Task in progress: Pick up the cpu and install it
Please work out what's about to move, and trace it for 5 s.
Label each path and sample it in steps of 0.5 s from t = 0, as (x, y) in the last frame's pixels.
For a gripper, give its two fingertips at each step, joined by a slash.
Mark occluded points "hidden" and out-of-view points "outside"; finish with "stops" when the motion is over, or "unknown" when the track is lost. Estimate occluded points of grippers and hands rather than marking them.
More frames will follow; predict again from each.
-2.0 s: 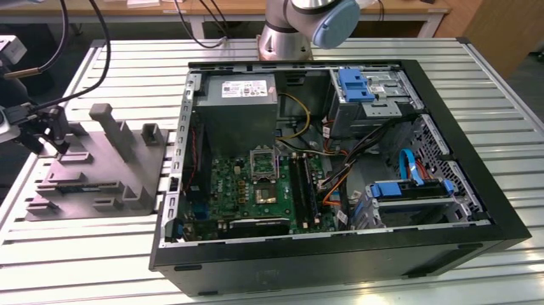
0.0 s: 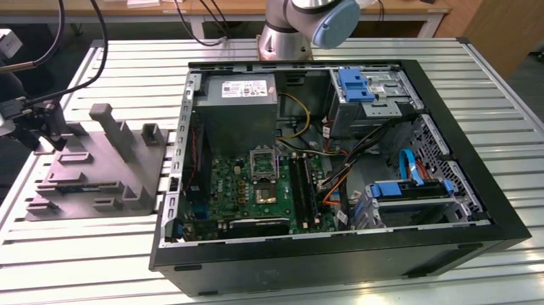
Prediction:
square cpu chip: (44, 152) (43, 151) (42, 150) (40, 149) (39, 148) (38, 147) (37, 146) (36, 145) stops
gripper: (65, 151)/(44, 152) (64, 150)/(43, 151) (63, 149)/(42, 150) (62, 148)/(41, 149) (61, 147)/(40, 148) (60, 146)/(39, 147) (60, 146)/(38, 146) stops

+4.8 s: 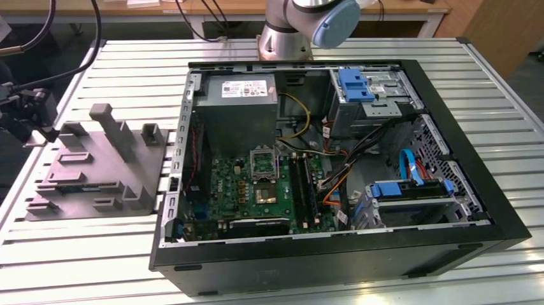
square cpu chip: (34, 144) (33, 143) (32, 142) (31, 141) (30, 140) (29, 139) stops
gripper: (57, 143)/(36, 144) (57, 143)/(35, 144) (56, 142)/(34, 143) (55, 141)/(33, 142) (54, 139)/(31, 140) (52, 138)/(29, 139) stops

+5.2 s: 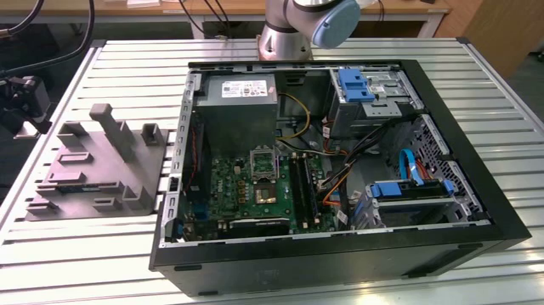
square cpu chip: (26, 136) (25, 135) (24, 134) (23, 134) (23, 133) (22, 133) (21, 132) (20, 131) stops

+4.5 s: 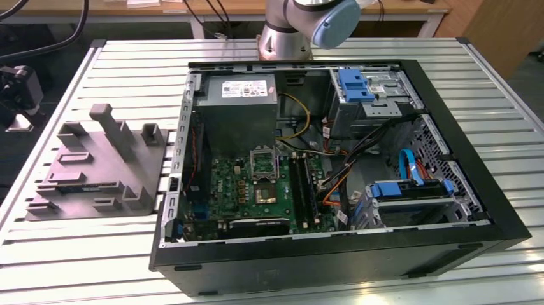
square cpu chip: (18, 129) (17, 128) (17, 128) (16, 128) (16, 127) (15, 127) (14, 126) (11, 124) (6, 119) (2, 115) hidden
gripper: (43, 128)/(20, 129) (42, 128)/(19, 129) (42, 127)/(18, 128) (41, 127)/(18, 128) (41, 127)/(18, 127) (41, 127)/(18, 127) (41, 126)/(17, 127) (38, 124)/(15, 125) (34, 120)/(10, 121) (29, 114)/(4, 115) (23, 109)/outside

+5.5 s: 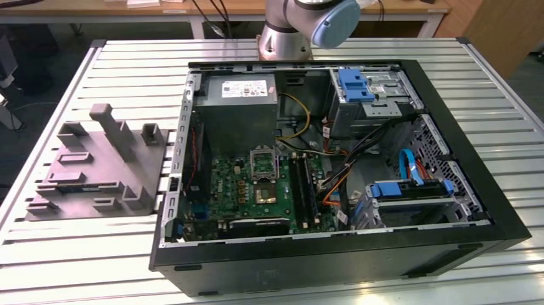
gripper: (19, 104)/outside (13, 99)/outside (7, 93)/outside (3, 90)/outside (3, 90)/outside (4, 90)/outside (5, 90)/outside (7, 90)/outside stops

